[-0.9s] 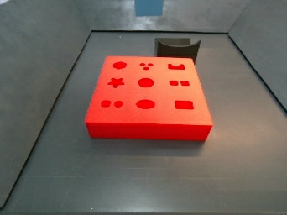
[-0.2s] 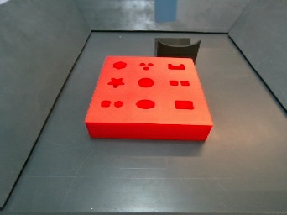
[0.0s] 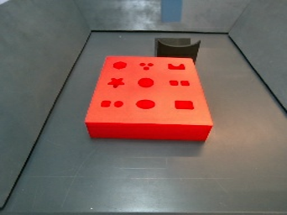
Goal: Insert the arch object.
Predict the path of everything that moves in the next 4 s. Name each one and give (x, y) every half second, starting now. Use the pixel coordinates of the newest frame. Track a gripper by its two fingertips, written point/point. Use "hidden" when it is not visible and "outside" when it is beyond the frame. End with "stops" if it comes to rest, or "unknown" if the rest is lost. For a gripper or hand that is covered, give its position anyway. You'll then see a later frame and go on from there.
blue arch block: (171, 8) (183, 15) (188, 21) (186, 29) (184, 39) (182, 46) (179, 49) (177, 55) (176, 61)
gripper: outside outside (200, 13)/(181, 13) (196, 21)/(177, 23) (191, 32)/(174, 33) (190, 40)/(174, 41) (186, 43)/(170, 43) (185, 49)/(169, 49) (184, 61)/(169, 61)

